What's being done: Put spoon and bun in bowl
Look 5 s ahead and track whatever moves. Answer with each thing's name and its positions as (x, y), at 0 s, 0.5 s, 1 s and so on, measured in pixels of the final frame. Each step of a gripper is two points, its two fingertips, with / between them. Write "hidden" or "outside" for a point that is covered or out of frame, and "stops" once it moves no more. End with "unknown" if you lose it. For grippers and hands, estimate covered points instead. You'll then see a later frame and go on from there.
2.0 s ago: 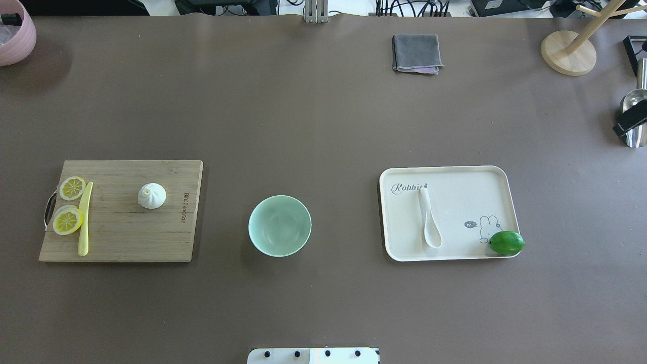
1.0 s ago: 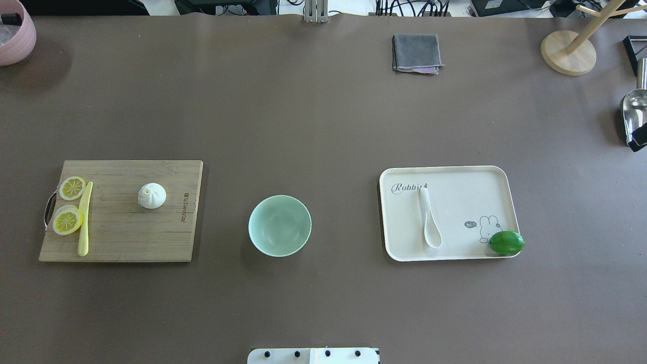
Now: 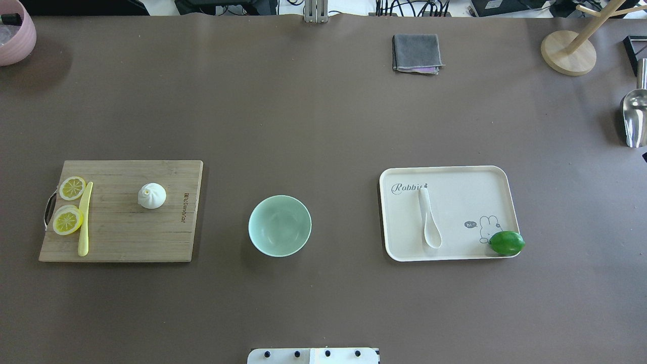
white ceramic spoon: (431, 219) (431, 219) (431, 219) (431, 219) (431, 219) (430, 220) (429, 221) (428, 218) (421, 205) (374, 197) (326, 212)
robot's right gripper: (646, 160)/outside (643, 158)/outside (572, 151)/(609, 151) (480, 179)/(517, 182) (428, 214)/(465, 215) (418, 225)/(447, 224) (420, 224)/(439, 223) (428, 221)/(430, 221) (420, 204)/(422, 205) (375, 195)/(378, 196) (327, 211)/(329, 213)

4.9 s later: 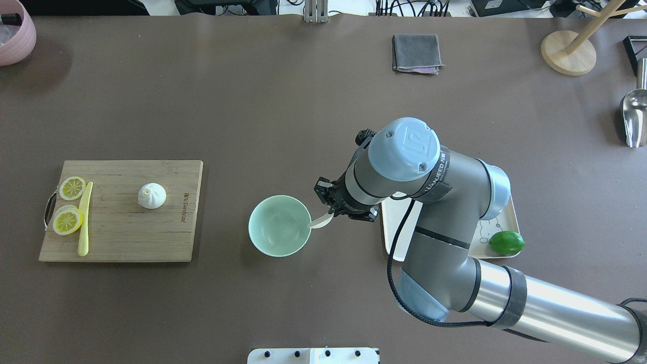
white ceramic spoon: (330, 212) (295, 213) (289, 214) (287, 219) stops
white steamed bun: (152, 195) (152, 195) (152, 195) (152, 195) (152, 196) (152, 196) (153, 196) (195, 198) (261, 234) (276, 242) (279, 242)
robot's left gripper: outside outside (19, 164)/(61, 158) (98, 180)/(139, 176) (123, 193)/(159, 191) (130, 200)/(160, 199) (147, 200)/(154, 200) (189, 199)/(192, 198) (265, 242)/(268, 241) (266, 249)/(283, 244) (196, 200)/(235, 195)
robot's right gripper: (332, 210)/(334, 211) (296, 209)/(298, 211) (292, 202)/(299, 207) (306, 183)/(339, 202) (334, 170)/(372, 189) (345, 170)/(382, 189) (348, 169)/(385, 188) (366, 169)/(404, 187) (380, 167)/(418, 184) (387, 165)/(425, 181) (431, 149)/(470, 160)

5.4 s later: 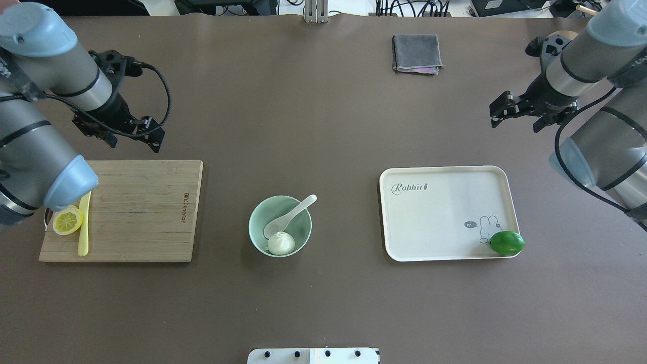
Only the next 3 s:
robot's left gripper: (114, 143)/(154, 148) outside/(13, 104) outside outside outside outside outside
robot's right gripper: (496, 125)/(534, 129) (605, 117)/(642, 114) outside outside outside stops

